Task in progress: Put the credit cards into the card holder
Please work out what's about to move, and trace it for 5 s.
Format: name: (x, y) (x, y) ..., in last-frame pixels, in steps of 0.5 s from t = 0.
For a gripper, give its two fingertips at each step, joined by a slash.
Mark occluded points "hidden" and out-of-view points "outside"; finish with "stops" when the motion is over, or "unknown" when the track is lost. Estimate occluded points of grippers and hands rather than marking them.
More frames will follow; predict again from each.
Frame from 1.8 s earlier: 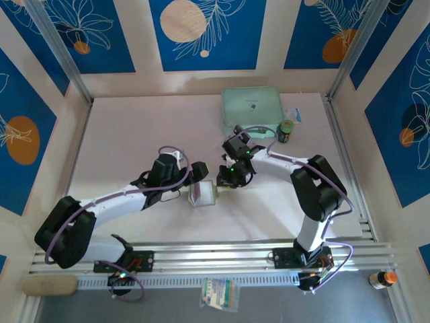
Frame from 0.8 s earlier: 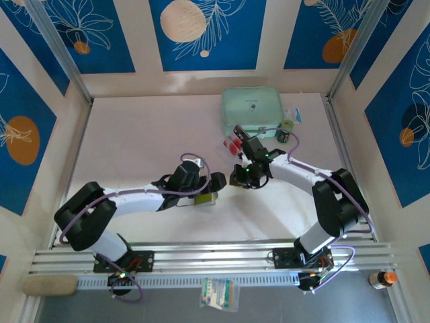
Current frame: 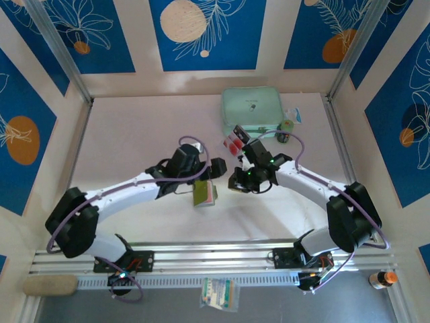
robot's left gripper: (203, 171)/(223, 166) (173, 162)/(192, 154) (166, 174)/(187, 167) (175, 182)/(196, 179) (180, 189)/(201, 189) stops
robot's right gripper: (231, 187)/(233, 188) (203, 183)/(204, 183) (209, 194)/(209, 194) (213, 197)/(213, 197) (213, 197)/(213, 197) (221, 186)/(221, 186) (220, 186)/(223, 186) (216, 186)/(220, 186) (219, 187)/(219, 187) (216, 187)/(216, 187) (212, 189)/(212, 189)

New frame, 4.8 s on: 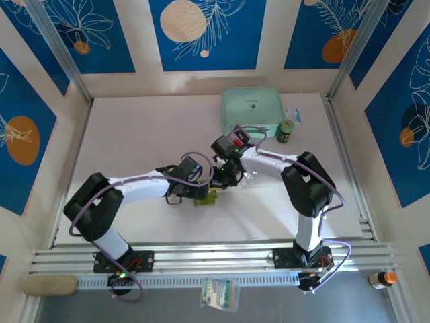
robot's left gripper: (179, 188)/(202, 192) (177, 189)/(200, 192) (173, 192)/(196, 195) (174, 192)/(197, 195) (174, 192)/(197, 195) (174, 192)/(197, 195) (174, 192)/(197, 195) (174, 192)/(197, 195) (174, 190)/(196, 193) (166, 164)/(190, 165) (122, 144)/(149, 142)
robot's right gripper: (214, 188)/(214, 188) (211, 189)/(211, 189) (211, 189)/(211, 189) (211, 188)/(211, 188) (210, 189)/(210, 189) (210, 190)/(210, 190) (210, 190)/(210, 190) (208, 190)/(210, 191) (208, 189)/(214, 191) (231, 160)/(251, 168) (304, 147)/(324, 164)

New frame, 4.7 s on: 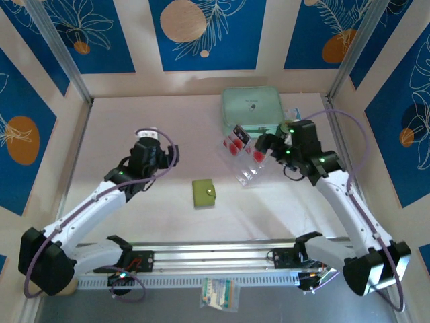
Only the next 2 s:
robot's left gripper: (146, 150)/(172, 148) (109, 148)/(136, 145) (118, 156)/(142, 154) (126, 153)/(149, 154) (130, 153)/(152, 155)
robot's right gripper: (260, 145)/(281, 156) (320, 153)/(338, 172) (299, 152)/(320, 162) (281, 149)/(303, 152) (273, 151)/(294, 152)

